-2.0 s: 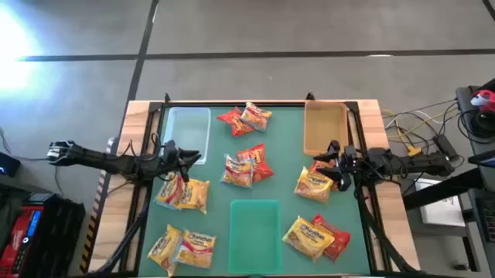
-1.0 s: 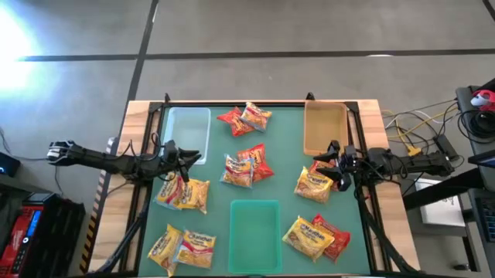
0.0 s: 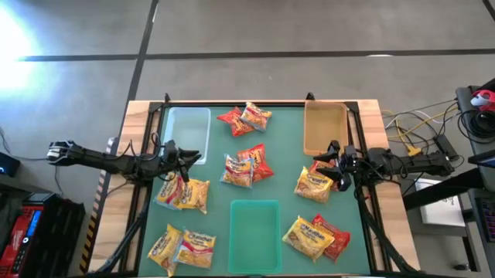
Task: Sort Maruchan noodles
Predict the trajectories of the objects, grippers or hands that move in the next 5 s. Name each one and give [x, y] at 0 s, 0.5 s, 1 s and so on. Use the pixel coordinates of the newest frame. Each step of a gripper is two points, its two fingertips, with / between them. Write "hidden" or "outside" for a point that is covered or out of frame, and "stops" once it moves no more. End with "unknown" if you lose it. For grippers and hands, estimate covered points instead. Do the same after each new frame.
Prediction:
robot's left gripper: [200, 152]/[201, 155] [200, 152]/[201, 155] [200, 152]/[201, 155] [200, 152]/[201, 155] [200, 152]/[201, 155] [200, 152]/[201, 155] [200, 151]/[201, 154] [201, 150]/[202, 153] [209, 154]/[210, 157] [218, 163]/[219, 166] [226, 160]/[228, 171]

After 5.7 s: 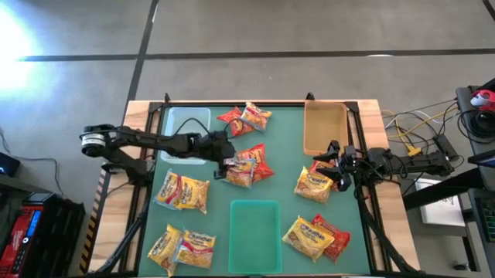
robot's left gripper: [236, 153]/[235, 165] [237, 158]/[236, 169] [237, 163]/[236, 172] [237, 166]/[237, 168] [237, 166]/[237, 166] [239, 162]/[239, 162] [238, 165]/[238, 165] [239, 165]/[239, 165] stops
robot's right gripper: [312, 171]/[310, 162] [312, 171]/[310, 162] [312, 171]/[310, 162] [312, 171]/[310, 162] [312, 171]/[310, 162] [312, 171]/[310, 162] [312, 171]/[310, 162] [312, 172]/[310, 162] [312, 172]/[310, 161] [314, 166]/[312, 156] [314, 159]/[313, 150]

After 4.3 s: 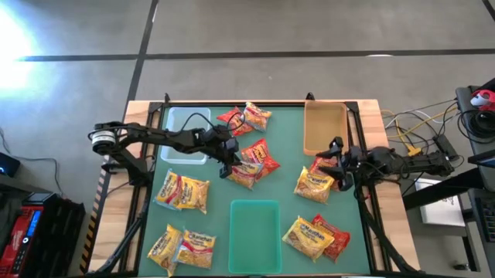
robot's right gripper: [314, 169]/[312, 158] [315, 159]/[314, 150] [313, 158]/[311, 151] [304, 158]/[304, 150] [288, 161]/[291, 155] [281, 162]/[285, 156] [268, 164]/[274, 156] [259, 170]/[264, 163] [254, 171]/[258, 164] [252, 172]/[255, 165] [251, 171]/[253, 168]

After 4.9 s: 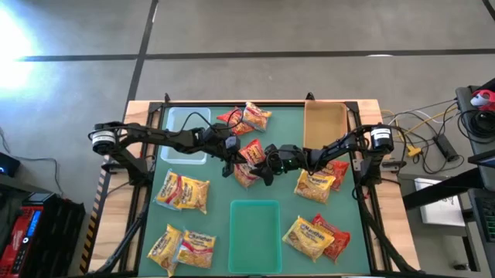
clear and yellow noodle packet: [247, 175] [245, 175] [244, 177] [244, 180] [243, 183] [241, 185] stops
robot's left gripper: [247, 161]/[247, 161] [246, 161]/[246, 162] [241, 159]/[241, 166] [239, 159]/[238, 168] [238, 160]/[238, 170] [238, 172]/[235, 180] [235, 171]/[233, 180] [239, 173]/[236, 181] [241, 174]/[237, 184] [246, 171]/[243, 182] [246, 177]/[242, 190]
robot's right gripper: [250, 171]/[252, 167] [253, 171]/[253, 170] [254, 175]/[254, 175] [255, 177]/[255, 177] [253, 182]/[253, 182] [250, 181]/[250, 181] [251, 185]/[251, 185] stops

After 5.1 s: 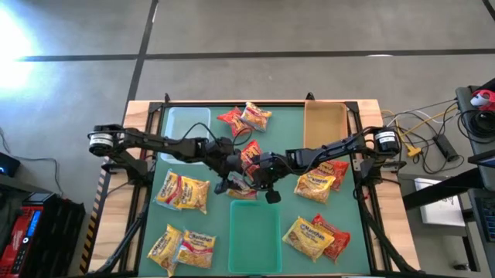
clear and yellow noodle packet: [241, 188] [241, 188] [241, 188] [240, 188] [243, 184] [244, 158] [221, 118] [191, 110] [190, 112] [189, 115] [188, 116]
robot's left gripper: [246, 177]/[242, 190] [243, 181]/[240, 193] [243, 183]/[240, 192] [242, 186]/[241, 189] [244, 180]/[244, 182] [244, 154]/[243, 156] [214, 116]/[215, 117] [189, 110]/[190, 111] [193, 114]/[194, 115] [186, 111]/[189, 116] [180, 107]/[185, 113]
robot's right gripper: [251, 188]/[251, 188] [248, 187]/[248, 187] [248, 187]/[248, 187] [256, 182]/[256, 182] [273, 176]/[273, 176] [284, 168]/[284, 168] [291, 166]/[291, 166] [291, 167]/[291, 167] [291, 167]/[291, 167] [291, 167]/[291, 167] [291, 163]/[291, 162]

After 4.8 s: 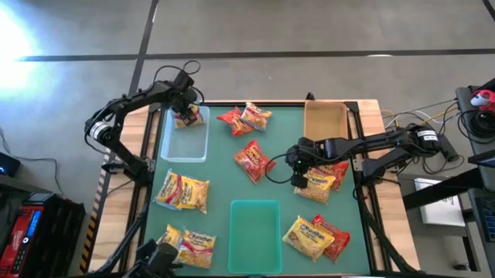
robot's left gripper: [183, 109]/[187, 115] [178, 106]/[184, 111] [186, 106]/[191, 111] [183, 95]/[189, 100] [214, 114]/[219, 120] [223, 131]/[227, 138] [232, 153]/[235, 161] [234, 165]/[237, 172] [236, 165]/[241, 169] [241, 170]/[246, 175] [240, 163]/[245, 168]
robot's right gripper: [291, 166]/[291, 165] [291, 162]/[291, 161] [291, 162]/[291, 161] [292, 162]/[292, 161] [292, 158]/[292, 158] [288, 150]/[288, 150] [287, 169]/[287, 168] [277, 177]/[278, 173] [274, 158]/[279, 152] [271, 157]/[276, 152] [268, 155]/[273, 150]

